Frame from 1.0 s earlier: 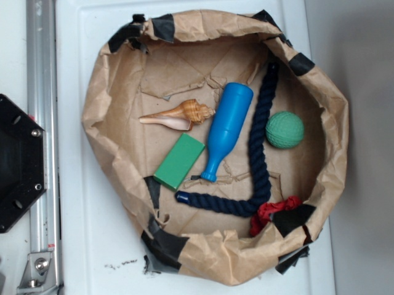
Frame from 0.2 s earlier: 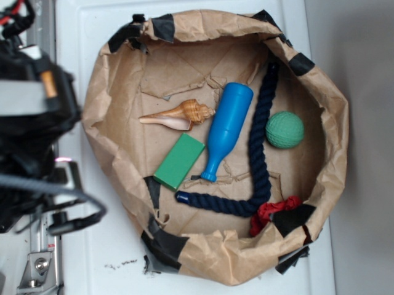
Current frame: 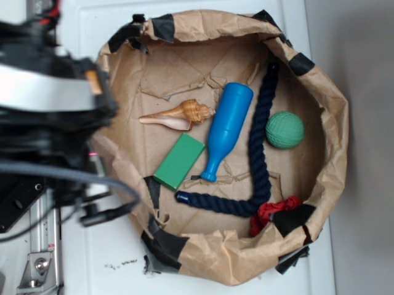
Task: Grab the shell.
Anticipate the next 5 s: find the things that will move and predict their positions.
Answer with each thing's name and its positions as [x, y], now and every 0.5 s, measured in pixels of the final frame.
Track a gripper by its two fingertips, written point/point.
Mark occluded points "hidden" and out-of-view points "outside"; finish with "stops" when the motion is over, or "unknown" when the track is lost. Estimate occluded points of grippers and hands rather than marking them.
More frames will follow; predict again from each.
orange spiral seashell: [182, 115] [182, 115] [182, 115] [182, 115] hidden hidden hidden [174, 146] stops
blue plastic bottle: [228, 127] [228, 127] [228, 127] [230, 128] [237, 133] [236, 134] [234, 133] stops
green rectangular block: [179, 161] [179, 161] [179, 161] [182, 165] [194, 183] [196, 189] [198, 192] [198, 192] [198, 192] [198, 192] [201, 192]
black robot gripper: [80, 101]/[71, 154] [180, 96]/[171, 146] [172, 92]/[163, 138] [182, 94]/[172, 136] [196, 112]/[188, 147] [197, 124]/[192, 148] [195, 135]/[191, 151] [194, 125]/[191, 140] [200, 104]/[192, 147] [171, 108]/[158, 156] [179, 122]/[165, 165]

